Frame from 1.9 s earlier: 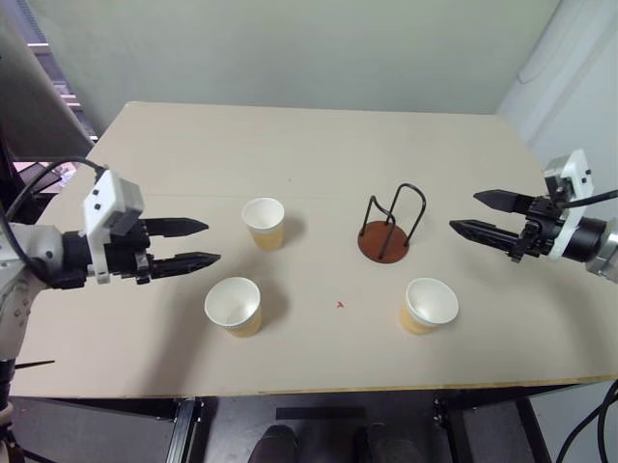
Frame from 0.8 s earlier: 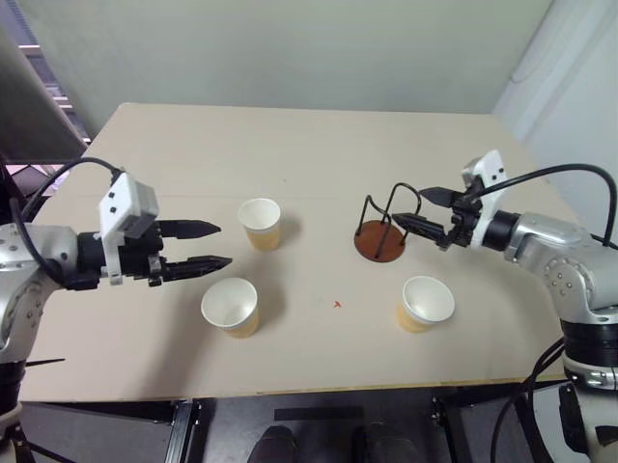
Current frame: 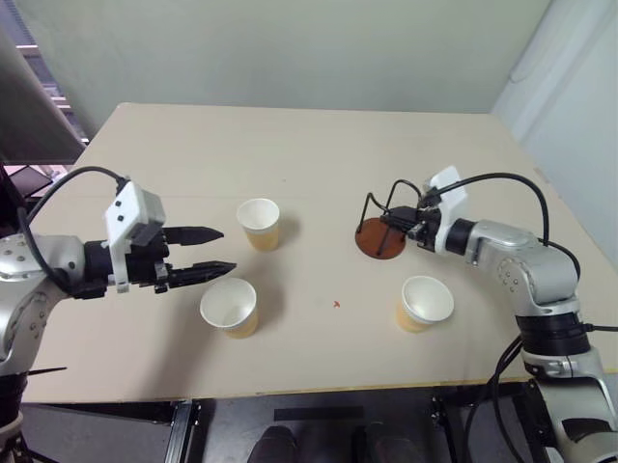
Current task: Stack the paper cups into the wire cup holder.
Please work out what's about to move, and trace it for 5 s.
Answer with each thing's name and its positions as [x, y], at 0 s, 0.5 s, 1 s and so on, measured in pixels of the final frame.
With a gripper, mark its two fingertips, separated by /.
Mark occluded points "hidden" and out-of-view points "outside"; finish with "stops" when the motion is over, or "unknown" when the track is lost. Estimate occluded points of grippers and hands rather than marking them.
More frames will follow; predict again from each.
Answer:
wire cup holder with wooden base: [385, 224] [374, 234] [336, 296] [336, 298] [340, 299] [335, 297] stops
yellow and white paper cup: [425, 304] [425, 304] [425, 304] [425, 304] [428, 305] [421, 301] [422, 302] [418, 296] [377, 214] [358, 252] [335, 288]
left gripper: [224, 235]/[237, 265] [229, 235]/[239, 267] [264, 273]/[259, 314] [264, 283]/[258, 324] [266, 282]/[259, 323] [267, 278]/[261, 317] [263, 272]/[261, 309] [261, 268]/[262, 305] [256, 262]/[258, 299] [255, 267]/[258, 304] [250, 261]/[254, 298]
right gripper: [386, 211]/[380, 218] [378, 223]/[374, 229] [355, 289]/[353, 302] [355, 300]/[358, 309] [399, 259]/[410, 304] [441, 277]/[451, 332] [425, 297]/[433, 337] [419, 307]/[416, 316] [396, 221]/[386, 241] [373, 258]/[367, 277] [352, 251]/[371, 296]

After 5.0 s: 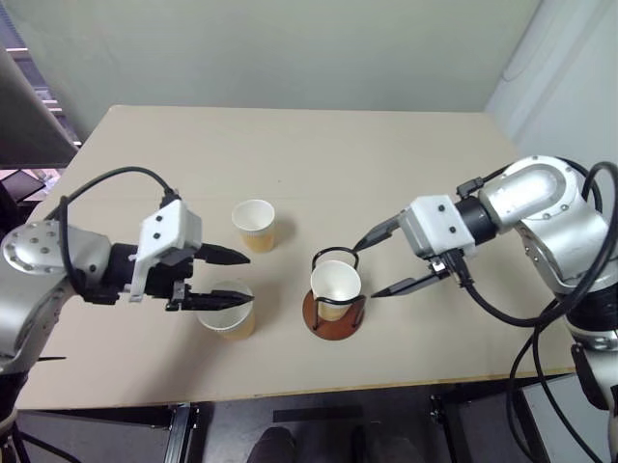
wire cup holder with wooden base: [334, 298] [336, 298] [336, 298] [337, 298] [338, 298] [345, 297] [345, 297] [345, 297] [347, 297] [354, 298] [354, 298]
yellow and white paper cup: [335, 288] [338, 289] [337, 289] [338, 289] [339, 289] [348, 289] [348, 289] [347, 289] [348, 290] [357, 290] [357, 290]
yellow and white paper cup: [227, 310] [228, 310] [227, 306] [230, 297] [305, 217] [337, 251] [338, 265] [341, 275] [350, 283] [359, 284] [359, 284]
yellow and white paper cup: [255, 225] [257, 225] [256, 225] [257, 225] [259, 225] [267, 224] [270, 224] [271, 224] [271, 223] [280, 222] [280, 223]
left gripper: [250, 261]/[254, 298] [241, 258]/[239, 294] [241, 270]/[241, 290] [244, 273]/[246, 281] [315, 185]/[317, 196] [355, 223]/[356, 233] [363, 243]/[358, 251] [373, 241]/[356, 262] [360, 185]/[340, 232] [283, 169]/[288, 207] [284, 186]/[287, 220]
right gripper: [352, 251]/[371, 296] [427, 213]/[436, 277] [450, 221]/[452, 287] [470, 227]/[465, 295] [475, 222]/[468, 289] [497, 234]/[484, 299] [507, 240]/[489, 302] [510, 240]/[490, 302] [497, 232]/[480, 294] [488, 227]/[472, 288] [491, 237]/[474, 297]

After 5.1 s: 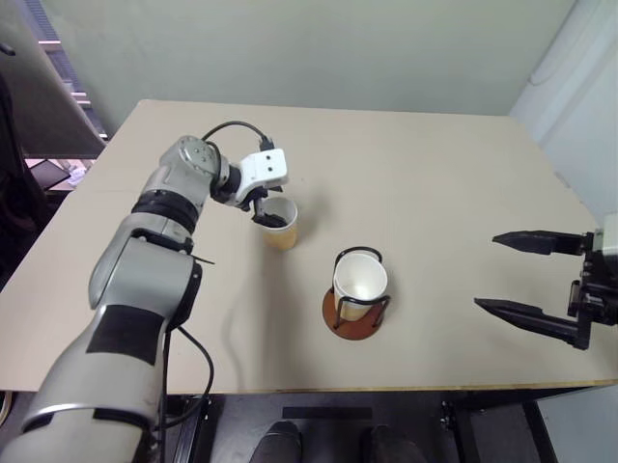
wire cup holder with wooden base: [354, 298] [356, 298] [357, 299] [360, 312] [361, 316] [361, 316] [360, 315] [360, 314] [360, 314] [356, 313] [354, 312]
yellow and white paper cup: [357, 290] [359, 290] [360, 291] [364, 303] [366, 308] [367, 308] [366, 306] [366, 306] [366, 306] [361, 306] [359, 304]
yellow and white paper cup: [359, 284] [361, 284] [362, 284] [366, 296] [368, 301] [369, 301] [368, 298] [368, 298] [368, 299] [363, 299] [361, 297]
yellow and white paper cup: [280, 223] [277, 222] [345, 200] [355, 234] [353, 248] [348, 267] [351, 271] [358, 279] [369, 293] [364, 292] [362, 290]
left gripper: [284, 191]/[287, 224] [283, 203]/[285, 213] [362, 179]/[355, 185] [379, 217]/[366, 218] [379, 234]/[365, 233] [377, 258]/[361, 254] [383, 261]/[362, 257] [399, 250]/[365, 272] [422, 216]/[392, 247] [282, 186]/[277, 217] [186, 231]/[194, 255]
right gripper: [491, 239]/[474, 300] [491, 233]/[474, 292] [498, 233]/[480, 293] [497, 242]/[477, 301] [499, 242]/[477, 301] [497, 240]/[474, 298] [500, 244]/[476, 302] [502, 243]/[477, 301] [502, 238]/[478, 295] [500, 230]/[485, 283] [502, 228]/[490, 270]

